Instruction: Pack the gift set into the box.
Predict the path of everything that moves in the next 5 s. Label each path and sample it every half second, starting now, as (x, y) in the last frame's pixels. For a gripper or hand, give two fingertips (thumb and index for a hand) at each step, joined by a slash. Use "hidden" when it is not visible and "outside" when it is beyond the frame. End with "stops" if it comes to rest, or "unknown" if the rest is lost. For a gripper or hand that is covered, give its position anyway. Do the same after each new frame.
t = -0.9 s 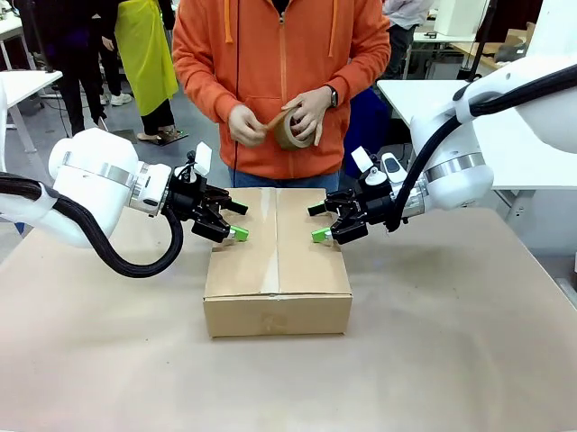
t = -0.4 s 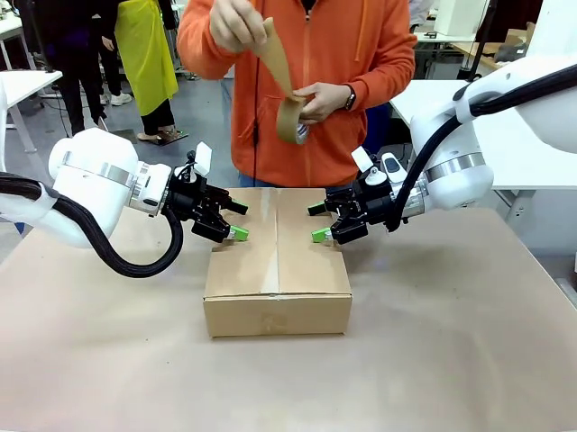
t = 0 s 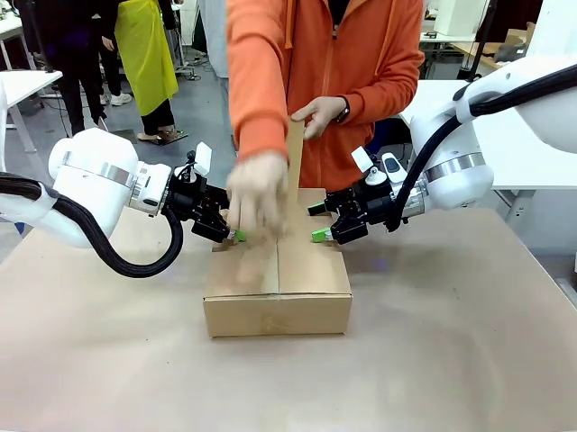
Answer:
brown packing tape roll: (291, 139) (285, 159) (280, 163) (278, 163) (276, 166) (277, 172) (281, 184) (288, 190) (318, 187) hidden hidden
hand on the left: (283, 214)/(275, 230) (283, 302)/(276, 315) (288, 315)/(274, 330) (318, 288)/(291, 316) (318, 248)/(294, 302) (310, 213)/(291, 260) (304, 187)/(289, 228) (287, 173)/(282, 203) (259, 193)/(252, 207) (260, 186)/(255, 204) outside
hand on the right: (292, 118)/(304, 136) (285, 144)/(296, 161) (279, 150)/(292, 167) (278, 151)/(291, 168) (277, 155)/(288, 172) (279, 161)/(289, 178) (285, 168)/(294, 184) (289, 171)/(301, 188) (309, 175)/(329, 188) (321, 191)/(332, 205) (328, 200)/(340, 211)
robot's left gripper: (254, 237)/(255, 213) (254, 237)/(255, 213) (254, 237)/(255, 213) (254, 237)/(255, 213) (254, 237)/(255, 213) (254, 238)/(255, 213) (254, 238)/(255, 213) (254, 238)/(255, 213) (254, 238)/(255, 213) (226, 231)/(234, 204) (112, 224)/(124, 195)
robot's right gripper: (315, 215)/(317, 236) (315, 215)/(317, 236) (315, 215)/(317, 236) (315, 215)/(317, 236) (315, 215)/(317, 236) (315, 215)/(317, 236) (315, 215)/(317, 237) (315, 215)/(317, 237) (315, 215)/(317, 236) (335, 189)/(339, 211) (460, 160)/(457, 184)

